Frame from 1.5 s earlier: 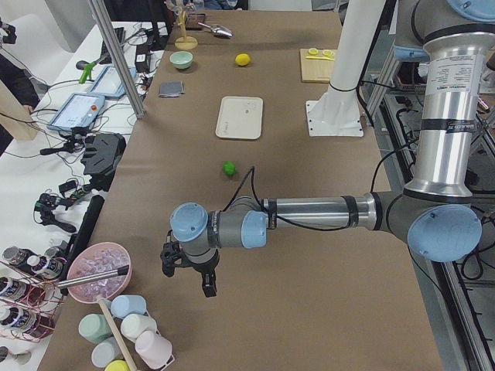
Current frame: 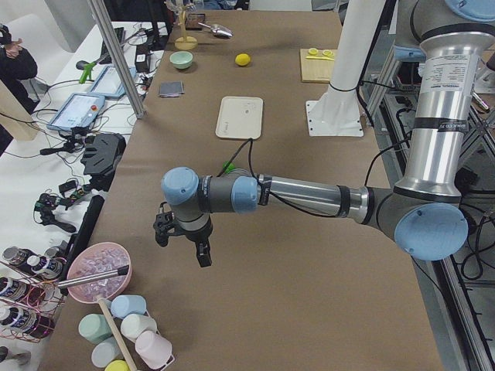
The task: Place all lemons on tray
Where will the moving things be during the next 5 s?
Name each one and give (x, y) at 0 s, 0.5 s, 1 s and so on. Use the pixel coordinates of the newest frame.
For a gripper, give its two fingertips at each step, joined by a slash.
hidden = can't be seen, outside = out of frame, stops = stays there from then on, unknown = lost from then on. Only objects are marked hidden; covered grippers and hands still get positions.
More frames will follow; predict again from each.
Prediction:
yellow lemon: (243, 60) (243, 60) (243, 60) (243, 60) (243, 60) (243, 60) (243, 60) (243, 60) (240, 61) (231, 66) (222, 71)
robot's left gripper: (209, 262)/(206, 235) (206, 205)/(203, 184) (212, 166)/(210, 149) (222, 156)/(220, 141) (226, 159)/(225, 144) (225, 165)/(227, 149) (229, 168)/(231, 152) (231, 175)/(234, 159) (232, 177)/(235, 163) (229, 169)/(229, 166) (221, 165)/(221, 165)
robot's right gripper: (247, 7)/(247, 1) (237, 21)/(238, 14) (232, 34)/(231, 27) (234, 46)/(231, 39) (236, 53)/(234, 45) (239, 57)/(236, 50) (243, 62)/(239, 55) (244, 63)/(241, 56) (244, 62)/(242, 57) (236, 61)/(232, 57) (226, 70)/(220, 66)

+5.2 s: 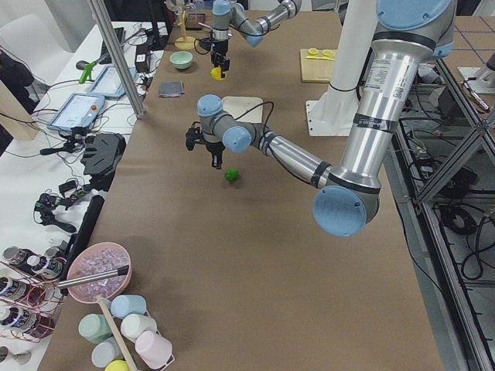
green lime: (231, 175) (227, 180) (226, 185) (227, 184) (228, 183) (228, 182) (229, 181) (227, 171) (222, 146) (216, 122) (219, 115)
yellow lemon: (218, 73) (219, 83) (223, 91) (229, 93) (236, 96) (240, 98) stops
robot's left gripper: (219, 168)/(220, 165) (220, 181)/(221, 164) (222, 187)/(222, 170) (223, 191)/(221, 174) (221, 188)/(218, 171) (223, 187)/(221, 171) (229, 187)/(228, 177) (232, 183)/(232, 173) (224, 160)/(224, 151) (217, 129)/(217, 121) (222, 107)/(221, 100)
robot's right gripper: (222, 77)/(216, 73) (219, 91)/(213, 87) (227, 93)/(220, 91) (237, 95)/(230, 95) (244, 98)/(236, 98) (245, 98)/(236, 97) (243, 94)/(232, 94) (235, 85)/(225, 85) (232, 70)/(223, 69) (230, 55)/(223, 51) (229, 41)/(226, 36)

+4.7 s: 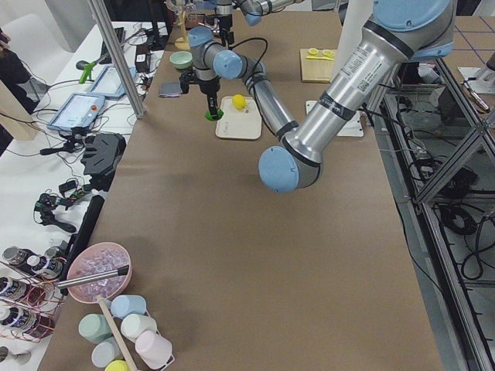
green lime: (214, 114) (221, 115) (227, 116) (232, 118) (233, 122) stops
robot's left gripper: (216, 119)/(216, 111) (224, 107)/(224, 100) (231, 115)/(231, 109) (234, 122)/(234, 116) (234, 124)/(235, 114) (217, 124)/(218, 111) (198, 146)/(199, 131) (193, 203)/(195, 185) (211, 256)/(213, 232) (227, 282)/(227, 256) (232, 297)/(229, 268)
robot's right gripper: (229, 50)/(224, 46) (229, 37)/(227, 32) (229, 23)/(229, 17) (233, 17)/(235, 11) (236, 13)/(238, 7) (237, 10)/(239, 4) stops

